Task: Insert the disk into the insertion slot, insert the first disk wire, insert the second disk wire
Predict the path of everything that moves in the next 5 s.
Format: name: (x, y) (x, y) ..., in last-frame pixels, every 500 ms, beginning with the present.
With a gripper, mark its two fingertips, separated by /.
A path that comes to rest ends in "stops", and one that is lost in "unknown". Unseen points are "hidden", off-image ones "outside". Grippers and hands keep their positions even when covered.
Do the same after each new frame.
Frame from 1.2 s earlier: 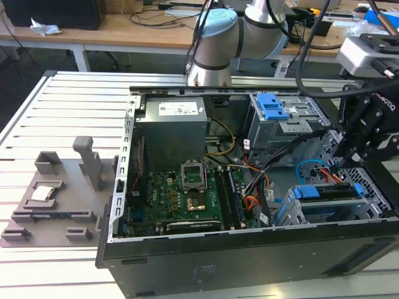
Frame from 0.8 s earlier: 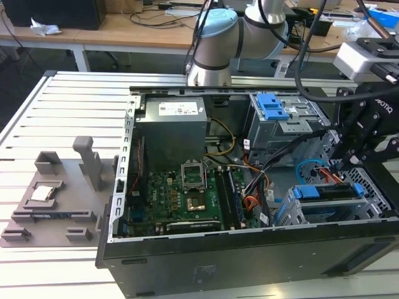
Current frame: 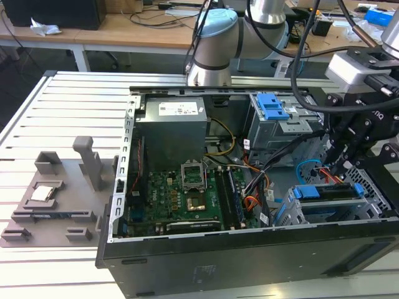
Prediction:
gripper: (331, 161)/(340, 170) (331, 161)/(339, 171) (334, 165)/(337, 168) (337, 172)/(340, 176) (336, 177)/(338, 180) stops

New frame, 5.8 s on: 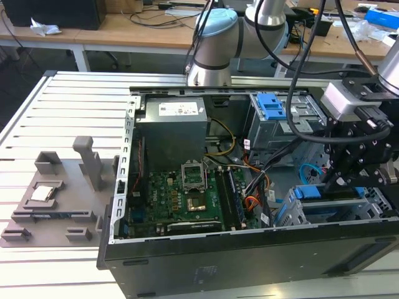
gripper: (331, 182)/(334, 186) (332, 178)/(336, 185) (341, 169)/(343, 171) (339, 175)/(340, 176) (338, 181)/(338, 181) (338, 184)/(338, 184) (337, 187)/(337, 187) (340, 182)/(341, 182) (339, 183)/(339, 184) stops

